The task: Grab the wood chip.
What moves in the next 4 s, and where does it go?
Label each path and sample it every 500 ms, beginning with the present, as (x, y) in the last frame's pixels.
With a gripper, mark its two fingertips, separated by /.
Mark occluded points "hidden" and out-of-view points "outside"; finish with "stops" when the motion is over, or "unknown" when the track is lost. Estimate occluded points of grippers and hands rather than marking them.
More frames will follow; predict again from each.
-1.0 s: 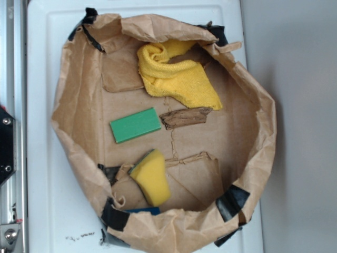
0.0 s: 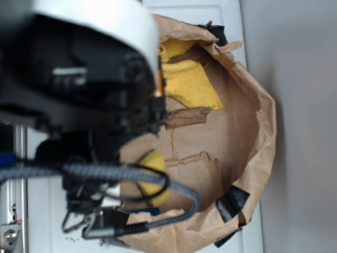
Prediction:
robot's right gripper: (108, 99)/(113, 183) (108, 98)/(113, 182) (151, 97)/(158, 171) (175, 99)/(182, 159) (184, 101)/(192, 157) (184, 106)/(194, 157) (176, 94)/(183, 140) (189, 97)/(193, 130) (188, 100)/(192, 127)

